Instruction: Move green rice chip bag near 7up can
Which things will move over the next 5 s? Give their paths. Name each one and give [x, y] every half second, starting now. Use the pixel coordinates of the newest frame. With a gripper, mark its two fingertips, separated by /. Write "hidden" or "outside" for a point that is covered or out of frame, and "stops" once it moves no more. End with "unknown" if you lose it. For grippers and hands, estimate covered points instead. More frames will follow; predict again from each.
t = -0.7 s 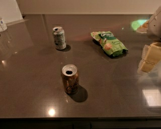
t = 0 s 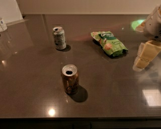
green rice chip bag: [109, 43] [109, 43] [109, 43] [109, 43] [109, 43] [109, 43] [109, 42] [100, 42] [91, 44] [85, 45] [82, 46]
robot gripper: [136, 69]/[136, 30] [128, 61]/[132, 34] [119, 54]/[128, 38] [114, 54]/[120, 39] [110, 54]/[116, 40] [108, 54]/[112, 42] [108, 52]/[110, 46] [100, 52]/[102, 46] [92, 53]/[94, 47] [86, 55]/[88, 49] [84, 55]/[86, 50]

